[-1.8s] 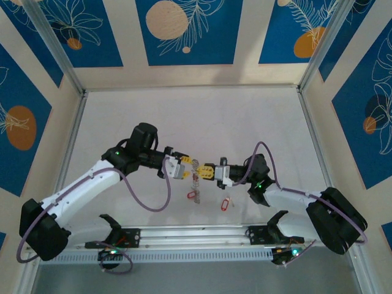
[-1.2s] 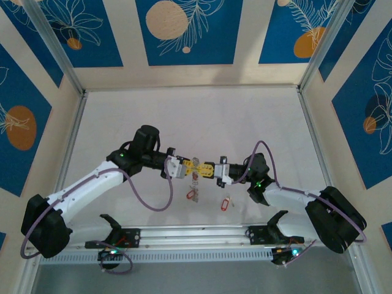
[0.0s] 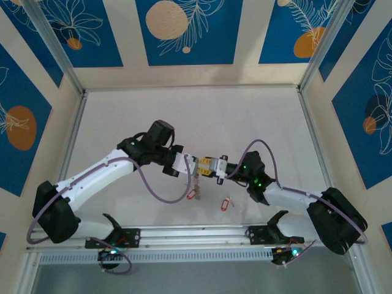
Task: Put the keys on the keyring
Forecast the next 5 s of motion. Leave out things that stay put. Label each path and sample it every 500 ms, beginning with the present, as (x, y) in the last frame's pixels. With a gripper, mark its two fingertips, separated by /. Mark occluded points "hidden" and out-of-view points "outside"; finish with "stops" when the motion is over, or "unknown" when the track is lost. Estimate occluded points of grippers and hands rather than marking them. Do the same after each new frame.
large metal keyring: (197, 178) (197, 178) (198, 177) (199, 176) (201, 174) (216, 148) (232, 132) (241, 133) (245, 132) stops
key with red tag: (227, 203) (227, 203) (227, 203) (227, 203) (227, 203) (227, 203) (227, 203) (227, 203) (226, 203) (219, 202) (203, 197)
key with red tag: (192, 194) (190, 194) (191, 194) (192, 193) (196, 190) (209, 162) (223, 149) (235, 153) (242, 151) stops
key with red tag: (196, 178) (198, 176) (199, 176) (201, 175) (206, 173) hidden hidden (239, 149) (246, 147) stops
robot's left gripper: (194, 168)/(194, 168) (195, 168)/(195, 168) (196, 167)/(196, 167) (197, 167)/(197, 167) (193, 151)/(190, 176) (192, 136)/(199, 156) (222, 181)/(219, 196) (232, 189)/(223, 202) (234, 195)/(225, 205) (230, 198)/(227, 201) (200, 192)/(197, 196)
robot's right gripper: (197, 167)/(199, 162) (201, 170)/(202, 163) (200, 170)/(201, 164) (199, 166)/(199, 165) (203, 164)/(203, 164) (218, 135)/(219, 135) (240, 122)/(241, 122) (248, 122)/(248, 122) stops

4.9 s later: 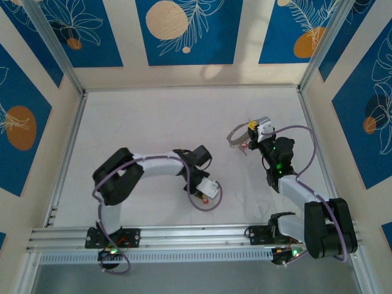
large metal keyring: (246, 132) (241, 135) stops
key with red tag: (205, 198) (196, 196) (190, 195) (190, 195) (190, 195) (189, 195) (187, 194) stops
robot's left gripper: (208, 193)/(205, 196) (190, 172)/(189, 183) (190, 179)/(199, 185) (186, 188)/(192, 191) (186, 189)/(192, 191) (186, 190)/(189, 191) (185, 189)/(187, 190) (184, 185)/(185, 185) (179, 184)/(183, 186) (178, 186)/(183, 189) (181, 187)/(186, 191)
robot's right gripper: (251, 122)/(251, 122) (244, 125)/(244, 125) (242, 129)/(243, 128) (243, 128)/(243, 128) stops

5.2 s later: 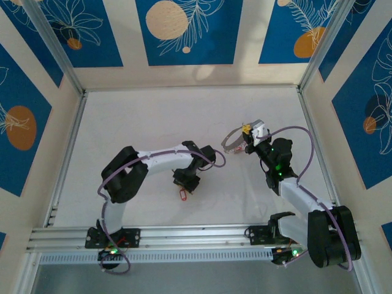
large metal keyring: (239, 136) (240, 136) (240, 136) (239, 136) (239, 136) (239, 136) (239, 137) (239, 137) (234, 142) (220, 155) (206, 168)
key with red tag: (184, 193) (184, 193) (183, 192) (182, 190) (181, 191) (181, 192) (181, 193) (181, 194) (182, 188) (185, 171) (187, 154)
key with red tag: (238, 149) (239, 149) (239, 149) (238, 149) (238, 149) (238, 149) (238, 149) (238, 149) (232, 155) (218, 168) (203, 181)
key with red tag: (243, 146) (243, 147) (243, 147) (243, 147) (243, 147) (243, 147) (243, 147) (243, 147) (237, 151) (223, 161) (208, 170)
robot's left gripper: (181, 187)/(187, 190) (182, 187)/(186, 190) (179, 185)/(182, 187) (178, 185)/(181, 187) (175, 186)/(179, 188) (176, 185)/(180, 186) (179, 188)/(183, 188) (179, 189)/(182, 190) (181, 189)/(181, 189) (183, 173)/(183, 173) (185, 151)/(185, 151)
robot's right gripper: (244, 126)/(245, 126) (245, 126)/(245, 126) (245, 126)/(245, 126) (244, 126)/(244, 126) (244, 127)/(244, 126) (244, 127)/(244, 126) (244, 126)/(245, 126) (244, 127)/(245, 126) (244, 127)/(245, 126) (236, 132)/(236, 132) (211, 155)/(211, 155)

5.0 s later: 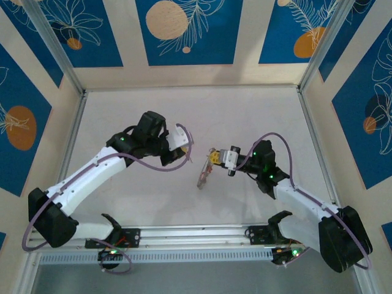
large metal keyring: (206, 168) (203, 173) (197, 172) (198, 172) (199, 169) (200, 167) (204, 166) (205, 165) (205, 167) (206, 173) (204, 176)
key with red tag: (187, 154) hidden (197, 170) (198, 170) (197, 167) hidden hidden hidden hidden (194, 168) (194, 170)
key with red tag: (203, 181) (198, 181) (195, 183) (196, 182) (196, 182) (195, 180) (195, 180) (200, 181) (207, 183) stops
key with red tag: (208, 170) (203, 180) (199, 181) (199, 181) (199, 182) (200, 181) (203, 181) (205, 180) (207, 181) (209, 183) (210, 184)
robot's left gripper: (185, 151)/(185, 151) (191, 156)/(191, 156) (195, 161)/(195, 161) (195, 160)/(195, 160) (194, 160)/(194, 160) (194, 157)/(194, 157) (195, 157)/(195, 157) (197, 155)/(197, 155) (194, 158)/(194, 158) (190, 163)/(190, 163) (189, 169)/(189, 169)
robot's right gripper: (210, 156)/(210, 155) (203, 165)/(203, 164) (198, 163)/(198, 163) (200, 160)/(200, 160) (201, 155)/(201, 155) (201, 152)/(201, 151) (201, 150)/(201, 149) (198, 147)/(198, 146) (204, 146)/(205, 145) (203, 160)/(204, 154) (197, 163)/(197, 157)

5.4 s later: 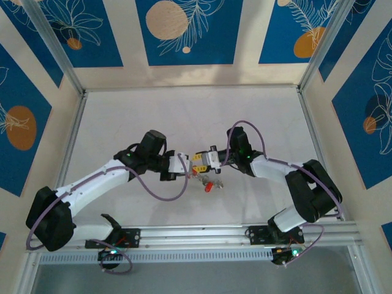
key with red tag: (209, 186) (208, 187) (206, 189) (204, 190) (203, 191) (204, 192) (203, 193) (204, 193) (204, 193) (203, 193) (201, 191)
key with red tag: (210, 184) (209, 184) (207, 186) (205, 187) (204, 188) (204, 189) (205, 189) (205, 190) (205, 190) (204, 189) (201, 187)
robot's left gripper: (188, 170)/(188, 170) (188, 171)/(188, 171) (187, 171)/(187, 171) (186, 169)/(186, 169) (182, 169)/(182, 169) (179, 167)/(179, 173) (184, 155)/(185, 168) (187, 163)/(186, 173) (188, 165)/(187, 169) (186, 163)/(186, 163) (183, 159)/(185, 167)
robot's right gripper: (193, 167)/(192, 161) (191, 172)/(189, 166) (187, 173)/(187, 172) (188, 170)/(188, 170) (190, 168)/(190, 167) (193, 165)/(192, 164) (192, 166)/(192, 166) (192, 168)/(192, 167) (192, 168)/(192, 168) (193, 163)/(193, 163) (194, 157)/(194, 157)

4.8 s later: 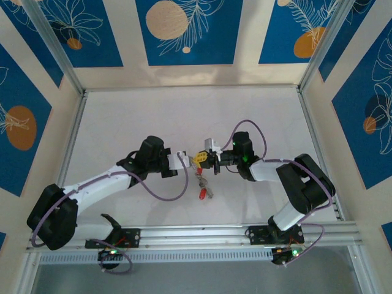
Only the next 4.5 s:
large metal keyring: (200, 176) (197, 172) (198, 172) (197, 171) (195, 169) (194, 171) (194, 173) (193, 171) (192, 172) (193, 174)
key with red tag: (203, 193) (198, 188) (198, 188) (196, 188) (190, 188) (187, 187) stops
key with red tag: (203, 189) (198, 185) (198, 185) (197, 185) (192, 185) (190, 186) stops

